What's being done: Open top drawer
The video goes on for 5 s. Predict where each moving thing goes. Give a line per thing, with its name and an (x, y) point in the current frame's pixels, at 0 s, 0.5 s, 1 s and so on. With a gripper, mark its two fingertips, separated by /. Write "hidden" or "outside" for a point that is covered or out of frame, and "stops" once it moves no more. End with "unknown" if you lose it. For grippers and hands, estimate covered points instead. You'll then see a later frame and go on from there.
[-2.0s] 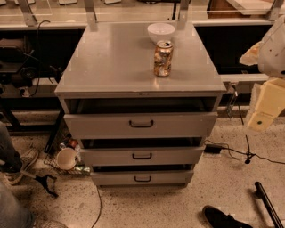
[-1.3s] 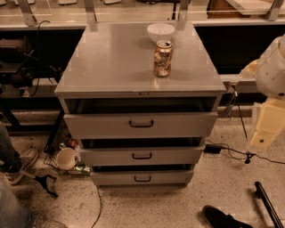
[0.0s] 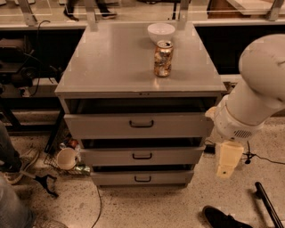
grey top drawer: (141, 118) (141, 118) (141, 118) (141, 118) (141, 118) (141, 118) (141, 118) (141, 119) (141, 122) (141, 125) (141, 127)
robot gripper with yellow fingers: (206, 114)/(223, 176) (189, 115)/(201, 172) (174, 109)/(183, 161) (174, 108)/(183, 159) (175, 104)/(183, 153) (178, 104)/(184, 150) (181, 105)/(184, 146) (183, 109)/(185, 142) (185, 115)/(187, 141) (187, 122)/(188, 139) (190, 126)/(190, 140)

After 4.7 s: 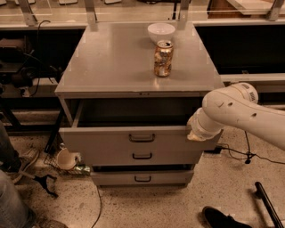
grey top drawer: (141, 126) (141, 127) (140, 129) (140, 131) (140, 134) (140, 135) (140, 138) (140, 140) (140, 142) stops
robot gripper with yellow fingers: (188, 124)/(189, 138) (190, 127)/(191, 141) (193, 130)/(193, 143) (194, 134)/(194, 148) (195, 138)/(195, 153) (196, 141)/(196, 155) (199, 148)/(199, 162) (201, 152)/(200, 166) (202, 155)/(201, 170) (203, 155)/(203, 176) (206, 147)/(208, 187)

